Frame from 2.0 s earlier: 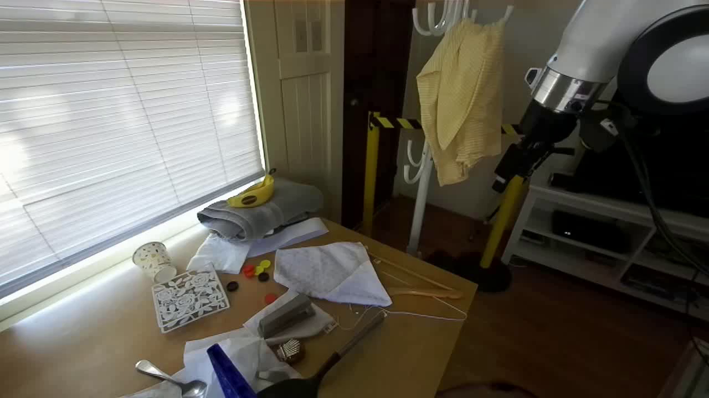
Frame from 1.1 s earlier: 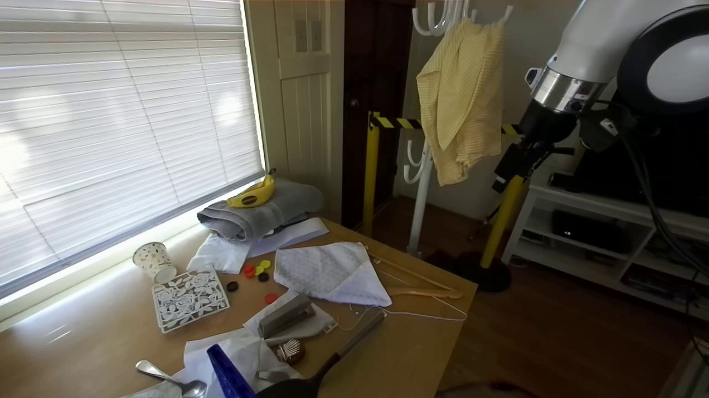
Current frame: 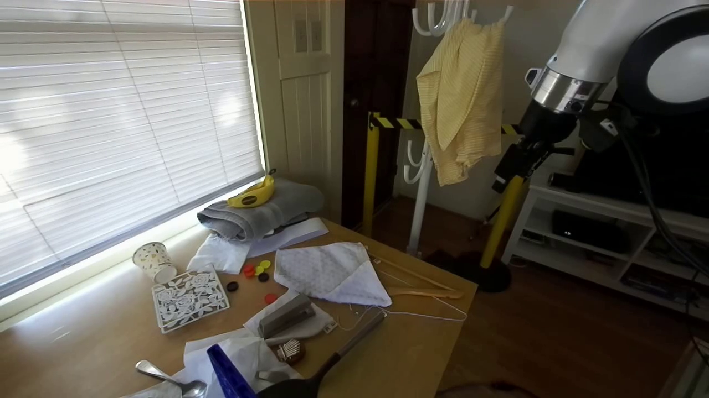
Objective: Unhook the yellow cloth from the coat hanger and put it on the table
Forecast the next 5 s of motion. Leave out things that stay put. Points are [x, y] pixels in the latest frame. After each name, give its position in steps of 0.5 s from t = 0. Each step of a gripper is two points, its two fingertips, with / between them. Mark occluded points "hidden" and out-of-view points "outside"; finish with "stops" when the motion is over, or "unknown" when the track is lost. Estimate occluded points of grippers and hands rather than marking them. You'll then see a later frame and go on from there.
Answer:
gripper: [519, 174]/[497, 188] [527, 146]/[503, 157] [560, 85]/[530, 93] [570, 67]/[538, 77] [602, 10]/[573, 33] outside/[571, 17] outside/[569, 19] outside/[545, 19] outside/[521, 13] outside/[511, 7] outside/[503, 12]

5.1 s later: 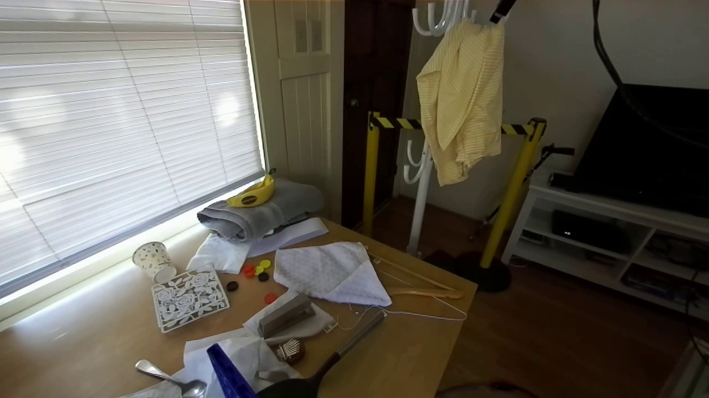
gripper: outside/[495, 20] [492, 16]/[480, 41] [489, 23]/[483, 35] [486, 28]/[486, 29] [493, 30]/[493, 30] [491, 19]/[490, 23] [484, 2]/[478, 24] [492, 5]/[479, 35] [492, 16]/[479, 37] [486, 26]/[481, 32] [484, 20]/[483, 22]

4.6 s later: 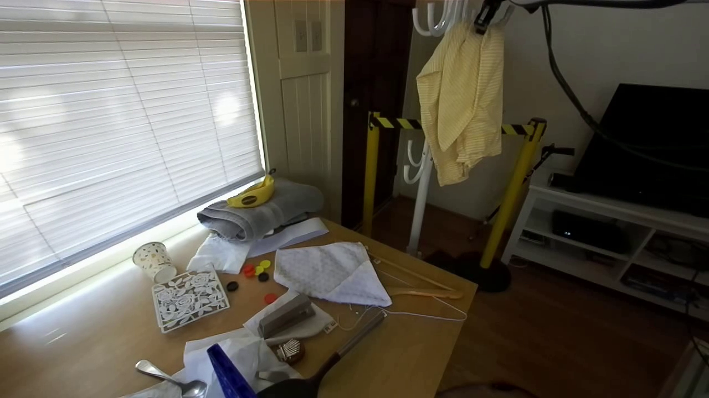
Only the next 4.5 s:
yellow striped cloth: [462, 98] [462, 89] [453, 59] [443, 28] [427, 11] [394, 35] [361, 59] [305, 102] [248, 158] [305, 146]
gripper: [485, 27]/[482, 31] [485, 12]/[484, 14] outside outside outside outside outside [285, 4]/[286, 8] [278, 27]/[279, 30] [291, 49]/[293, 52]

